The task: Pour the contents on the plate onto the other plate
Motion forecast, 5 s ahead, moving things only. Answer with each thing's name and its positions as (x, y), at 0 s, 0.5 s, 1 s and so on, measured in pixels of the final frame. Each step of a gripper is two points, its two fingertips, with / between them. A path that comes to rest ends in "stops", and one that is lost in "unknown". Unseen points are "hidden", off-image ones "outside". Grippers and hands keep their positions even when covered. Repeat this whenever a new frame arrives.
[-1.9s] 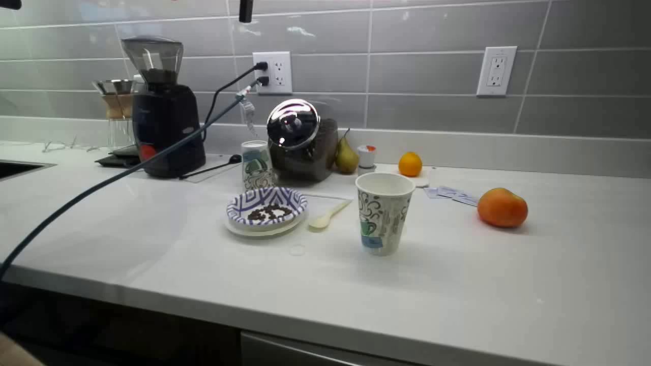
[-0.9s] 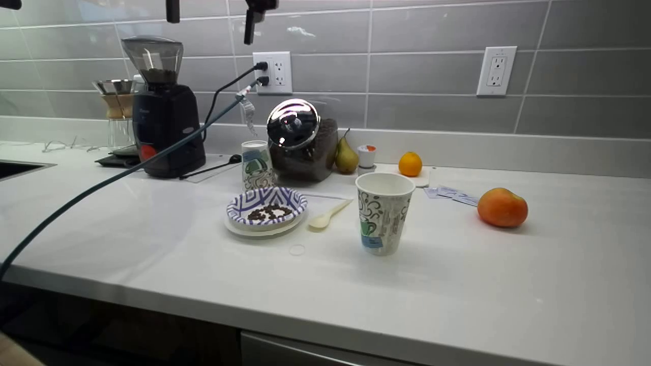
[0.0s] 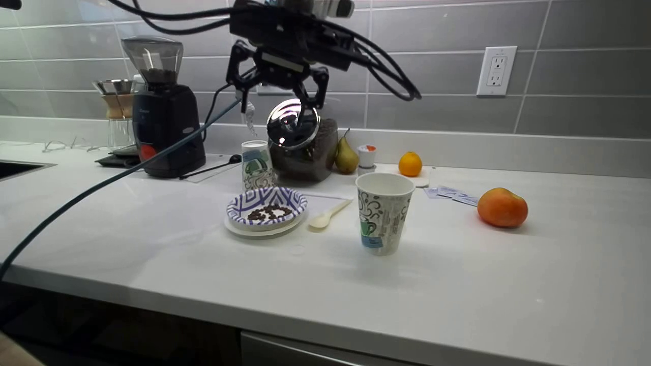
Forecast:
gripper: (297, 125)/(247, 112) (313, 164)/(268, 154) (317, 171)/(272, 161) (322, 187)/(278, 177) (316, 194)/(283, 187) (311, 201)/(285, 196) (303, 209)/(294, 207) (301, 207)/(297, 206) (301, 205)/(297, 204) (302, 200)/(298, 199) (301, 196)/(297, 195)

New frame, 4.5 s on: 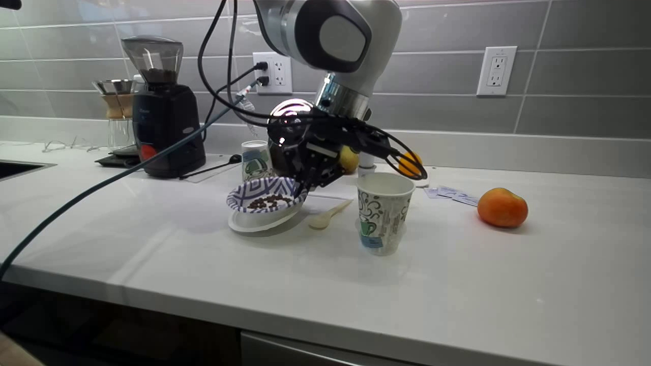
gripper: (302, 200)/(298, 199) (301, 196)/(297, 194) (302, 196)/(298, 195) (304, 205)/(300, 204) (312, 207)/(294, 202) (315, 207)/(289, 200) (304, 198)/(285, 193) (301, 200)/(287, 195) (305, 200)/(287, 194) (300, 205)/(284, 200) (298, 208)/(283, 203)

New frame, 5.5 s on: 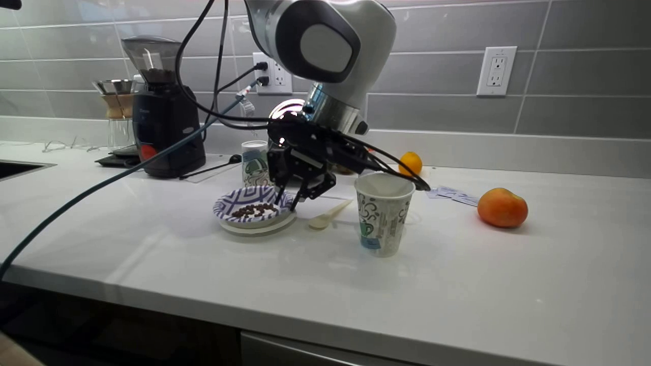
blue patterned paper bowl: (253, 207) (251, 205) (250, 207) (250, 202) (251, 191) (252, 179) (256, 172) (265, 173) (269, 173) (269, 174) (273, 177)
coffee beans: (254, 211) (252, 210) (251, 211) (252, 208) (253, 198) (255, 186) (259, 179) (267, 180) (270, 181) (270, 183) (274, 185)
gripper: (292, 209)/(278, 203) (288, 213)/(278, 208) (283, 211)/(282, 210) (283, 205)/(282, 204) (281, 186)/(280, 186) (282, 172)/(281, 171) (291, 164)/(289, 164) (298, 157)/(297, 157) stops

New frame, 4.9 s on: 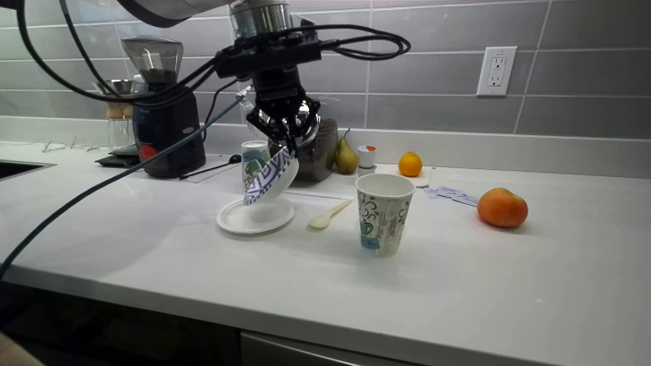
blue patterned paper bowl: (273, 177) (275, 178) (276, 177) (276, 175) (275, 174) (274, 173) (273, 172) (273, 170) (276, 166) stops
coffee beans: (274, 185) (275, 186) (275, 186) (275, 185) (274, 185) (273, 187) (270, 191) (264, 201) (261, 210) (258, 217) (258, 218)
gripper: (296, 156)/(295, 156) (297, 154)/(295, 155) (293, 149)/(292, 150) (292, 144)/(291, 145) (288, 143)/(287, 143) (286, 140)/(285, 140) (282, 137)/(281, 138) (280, 133)/(279, 134) (282, 130)/(281, 131) (277, 129)/(276, 130) (276, 129)/(275, 130)

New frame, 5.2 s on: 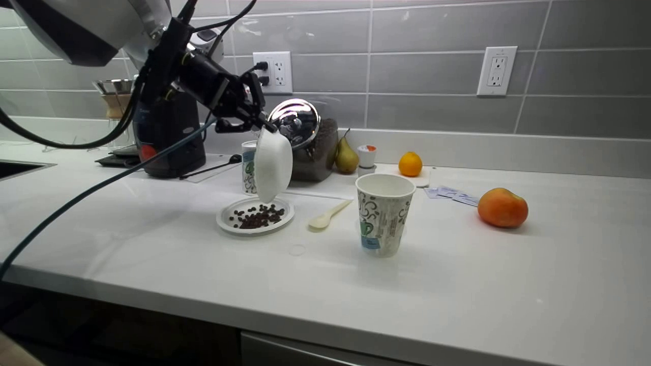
blue patterned paper bowl: (273, 165) (278, 153) (271, 145) (273, 139) (272, 144) (267, 138) (264, 132) (264, 128) (270, 130) (295, 118) (335, 111)
gripper: (274, 130)/(274, 131) (281, 119)/(280, 120) (269, 108)/(269, 109) (268, 100)/(268, 101) (267, 109)/(267, 110) (268, 107)/(267, 108) (269, 99)/(268, 100) (290, 100)/(289, 101) (293, 104)/(291, 104) (313, 99)/(312, 99) (352, 102)/(351, 102)

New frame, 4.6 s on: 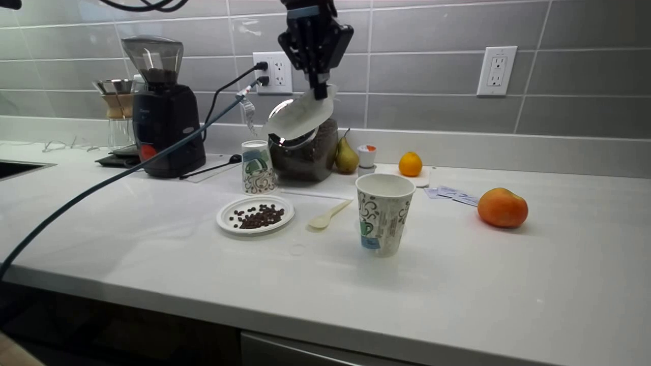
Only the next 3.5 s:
blue patterned paper bowl: (300, 115) (344, 110) (384, 124) (422, 148) (434, 178) (427, 188) stops
gripper: (321, 99)/(320, 99) (360, 103)/(359, 103) (399, 109)/(399, 108) (432, 150)/(432, 149) (446, 183)/(445, 182) (442, 193)/(439, 187) (486, 182)/(460, 168) (472, 119)/(427, 123)

